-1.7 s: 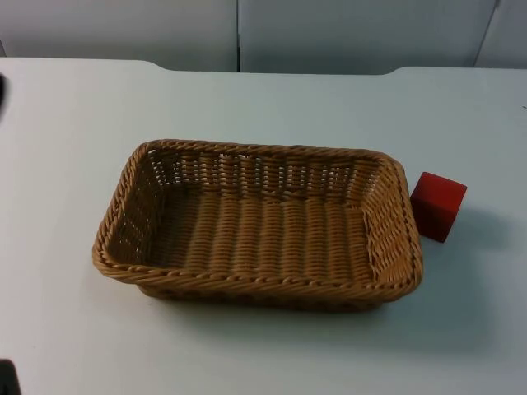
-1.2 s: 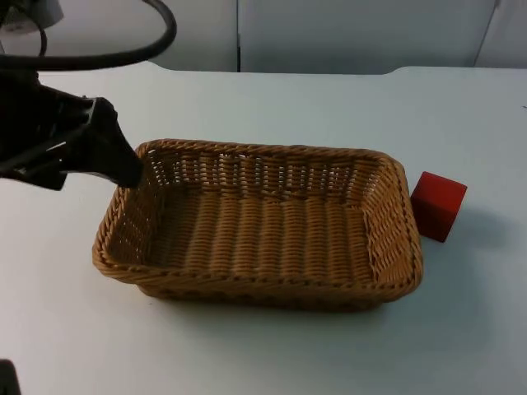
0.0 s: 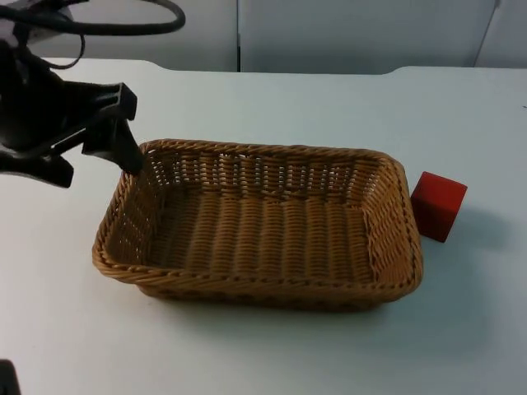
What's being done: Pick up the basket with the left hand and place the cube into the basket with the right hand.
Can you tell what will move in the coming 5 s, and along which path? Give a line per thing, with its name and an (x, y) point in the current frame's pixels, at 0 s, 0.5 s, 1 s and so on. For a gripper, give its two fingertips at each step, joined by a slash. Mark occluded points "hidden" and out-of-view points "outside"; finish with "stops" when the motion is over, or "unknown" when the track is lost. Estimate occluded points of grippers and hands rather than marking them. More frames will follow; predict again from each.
brown wicker basket: (258, 225) (258, 225) (253, 216) (248, 202) (249, 185) (251, 169) (251, 158) (251, 158) (260, 168) (256, 171) (240, 166)
robot's left gripper: (80, 180)/(136, 170) (82, 244)/(133, 236) (114, 230)/(124, 228) (119, 205)/(129, 202) (118, 168)/(127, 164) (111, 167)/(121, 162) (111, 167)/(121, 163) (111, 167)/(121, 163) (112, 169)/(122, 164) (122, 184)/(131, 180) (121, 183)/(131, 178)

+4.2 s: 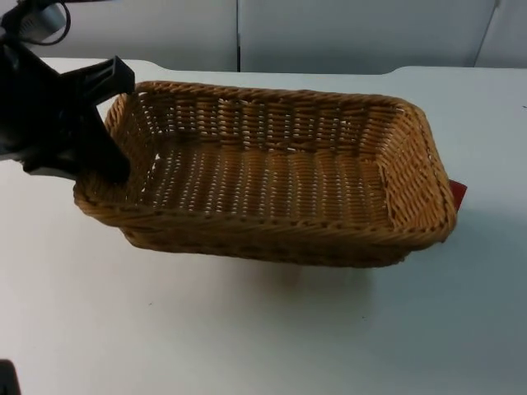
brown wicker basket: (265, 174) (249, 169) (234, 164) (234, 156) (237, 148) (241, 144) (245, 145) (248, 147) stops
robot's left gripper: (118, 180)/(128, 175) (121, 184)/(131, 179) (103, 178)/(113, 173) (92, 159)/(101, 154) (94, 159)/(103, 153) (90, 159)/(99, 153) (93, 154)/(101, 148) (95, 163)/(104, 157) stops
robot's right gripper: outside outside outside outside (492, 171)/(525, 142) (430, 187)/(448, 146) (439, 118)/(481, 93) (491, 68)/outside (412, 119)/(465, 154) (444, 142)/(504, 168) (414, 173)/(472, 196)

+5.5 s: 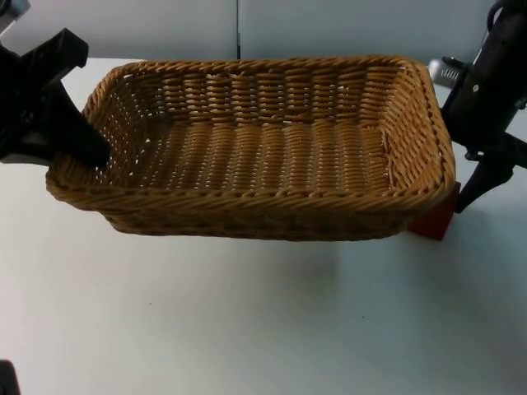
brown wicker basket: (254, 150) (255, 150) (257, 148) (261, 139) (259, 141) (259, 142) (258, 145) (255, 150) (253, 152) (253, 152) (252, 157)
red cube: (430, 205) hidden (437, 2) hidden hidden hidden (334, 99) (316, 148) (300, 154) (300, 154) (295, 158)
robot's left gripper: (99, 165)/(108, 159) (99, 166)/(108, 160) (101, 164)/(109, 158) (104, 161)/(113, 155) (103, 161)/(111, 155) (102, 161)/(111, 155) (103, 162)/(111, 156) (101, 163)/(110, 157) (101, 163)/(110, 157) (101, 163)/(110, 157) (122, 146)/(130, 139)
robot's right gripper: (404, 190)/(450, 209) (408, 136)/(444, 153) outside outside outside outside (317, 93)/(365, 103) (311, 91)/(366, 101) outside outside outside

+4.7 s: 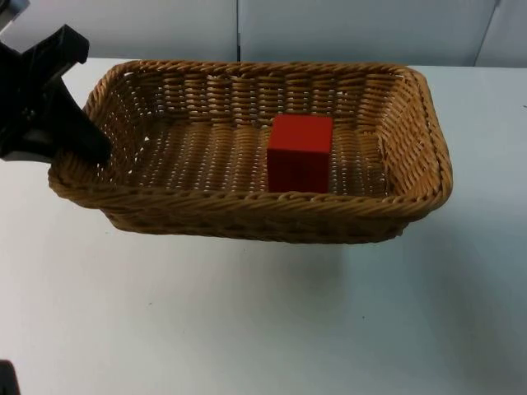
brown wicker basket: (253, 152) (252, 160) (252, 172) (257, 177) (263, 180) (269, 174) stops
red cube: (300, 154) (292, 161) (288, 173) (293, 181) (299, 185) (304, 180) stops
robot's left gripper: (101, 162)/(109, 156) (123, 171)/(131, 165) (132, 193)/(140, 188) (141, 185)/(150, 180) (139, 183)/(180, 164) (97, 63)/(142, 52) outside outside stops

